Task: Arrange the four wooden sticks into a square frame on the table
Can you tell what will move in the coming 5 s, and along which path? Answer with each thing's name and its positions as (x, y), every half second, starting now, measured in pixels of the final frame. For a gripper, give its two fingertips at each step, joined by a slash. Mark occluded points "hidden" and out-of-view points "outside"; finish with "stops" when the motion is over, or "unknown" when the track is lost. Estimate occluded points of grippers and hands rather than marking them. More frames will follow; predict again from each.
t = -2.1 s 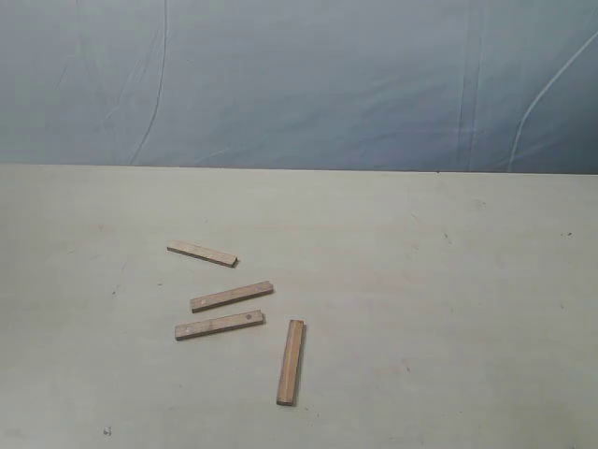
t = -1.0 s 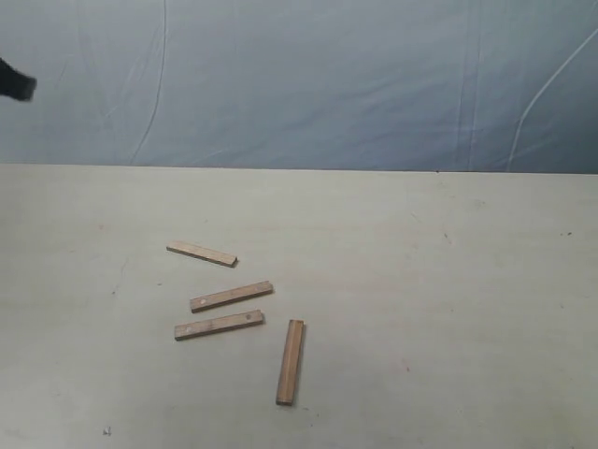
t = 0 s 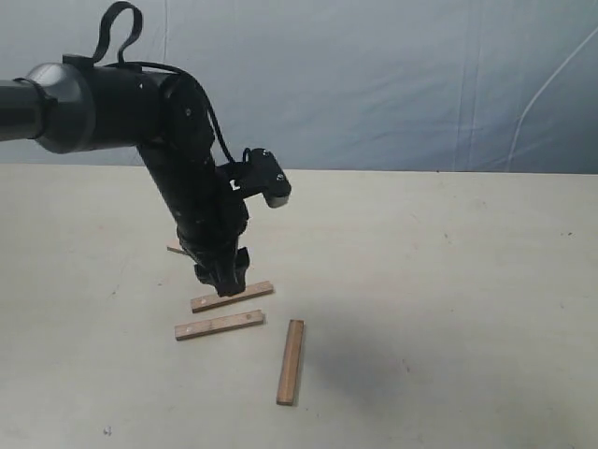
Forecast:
pale thin wooden stick: (202, 254) (202, 254) (202, 254) (203, 251) (196, 235) (151, 248) (133, 310) (168, 366) (177, 363) stops
robot's left gripper: (222, 250)/(233, 287) (189, 218)/(187, 257) (194, 223)/(192, 256) (193, 243)/(191, 252) (185, 230)/(186, 235) (122, 237)/(126, 242) (125, 338)/(131, 343) (163, 371)/(171, 374) (152, 351)/(193, 367) (160, 346)/(196, 357) (159, 351)/(206, 362)

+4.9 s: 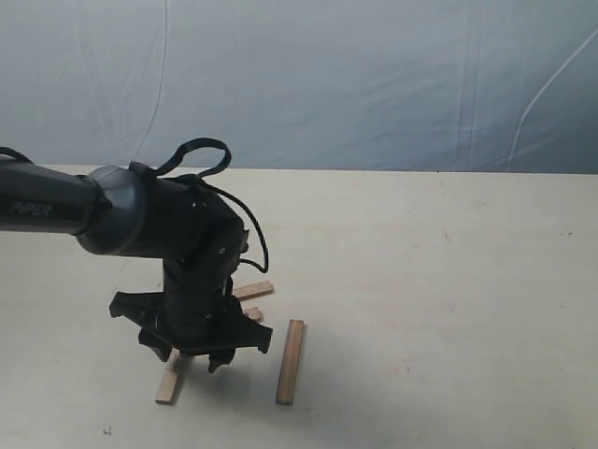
pale thin wooden stick: (178, 363) (178, 363) (159, 351) (154, 345) (153, 348) (153, 352) stops
wooden stick with two metal dots: (232, 297) (232, 297) (232, 297) (230, 284) stops
wooden stick with two metal dots: (218, 323) (218, 323) (203, 317) (199, 313) (198, 316) (198, 320) stops
robot's left gripper: (166, 353)/(212, 364) (161, 353)/(192, 359) (150, 343)/(169, 348) (148, 331)/(165, 335) (130, 347)/(172, 361) (97, 254)/(97, 254) outside outside outside outside outside
robot's right gripper: outside outside outside outside outside outside outside outside (377, 262)/(419, 256) (285, 348)/(332, 347) (267, 365)/(304, 364)

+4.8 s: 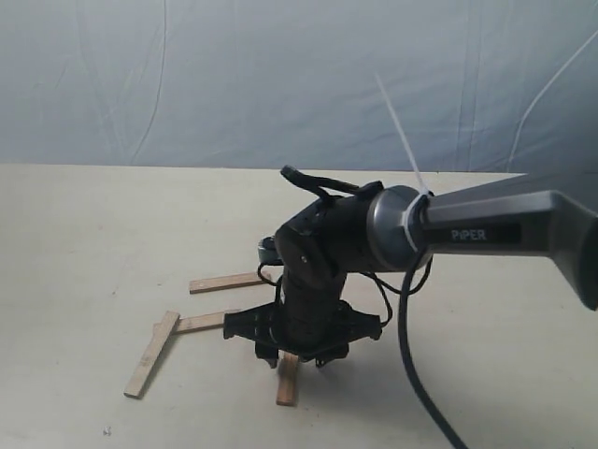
pale thin wooden stick: (152, 355) (152, 355) (149, 348) (145, 344) (184, 308) (207, 277) (204, 270) (217, 271) (236, 274) (245, 275) (243, 277)
wooden stick with two metal dots: (230, 282) (230, 282) (230, 282) (230, 282) (230, 282) (230, 282) (228, 280) (241, 284) (258, 289) (265, 292) (265, 294)
wooden stick with two metal dots: (198, 323) (198, 323) (195, 317) hidden (233, 266) (238, 245) (232, 239) (248, 244) (269, 250) (279, 254) (274, 255)
plain brown wooden stick: (291, 362) (283, 358) (250, 350) (222, 344) (258, 296) (271, 258) (264, 249) (279, 252) (300, 258) (310, 262) (305, 263)
robot's left gripper: outside outside outside outside outside outside outside outside outside (89, 265)/(89, 265) (198, 295)/(198, 295)
robot's right gripper: (269, 361)/(314, 361) (268, 356)/(287, 355) (223, 333)/(243, 333) (207, 340)/(226, 342) (245, 298)/(264, 297) (263, 249)/(279, 245) (250, 247)/(265, 243) (243, 253)/(258, 250) (301, 261)/(316, 258) (300, 262)/(315, 259) (294, 264)/(309, 262)

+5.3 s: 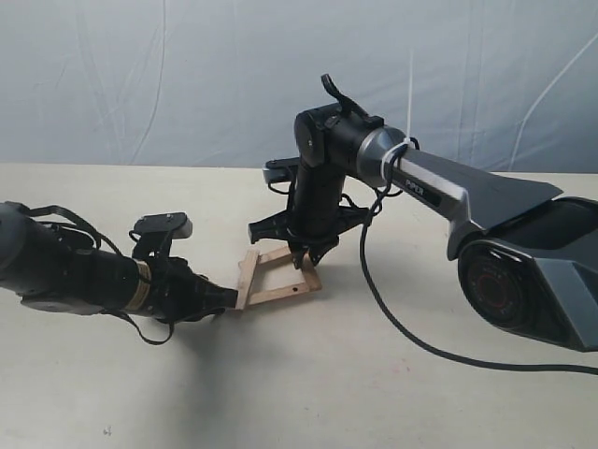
pale thin wooden stick: (247, 280) (232, 284) (247, 282) stops
wooden stick with two metal dots: (271, 296) (258, 301) (272, 297) stops
wooden stick with two metal dots: (273, 256) (262, 263) (276, 259) stops
plain brown wooden stick: (305, 263) (293, 269) (307, 264) (306, 267) (305, 267) (302, 268) stops
robot's left gripper: (222, 306)/(222, 306) (221, 304)/(221, 304) (219, 303)/(219, 303) (230, 306)/(230, 306) (230, 306)/(230, 306) (230, 306)/(230, 306) (206, 278)/(223, 278) (132, 251)/(133, 251) (29, 184)/(30, 184) outside outside
robot's right gripper: (292, 265)/(308, 262) (282, 271)/(298, 269) (297, 264)/(312, 261) (290, 269)/(305, 267) (290, 271)/(305, 270) (291, 270)/(306, 270) (299, 221)/(317, 219) (456, 234)/(456, 234) outside outside outside

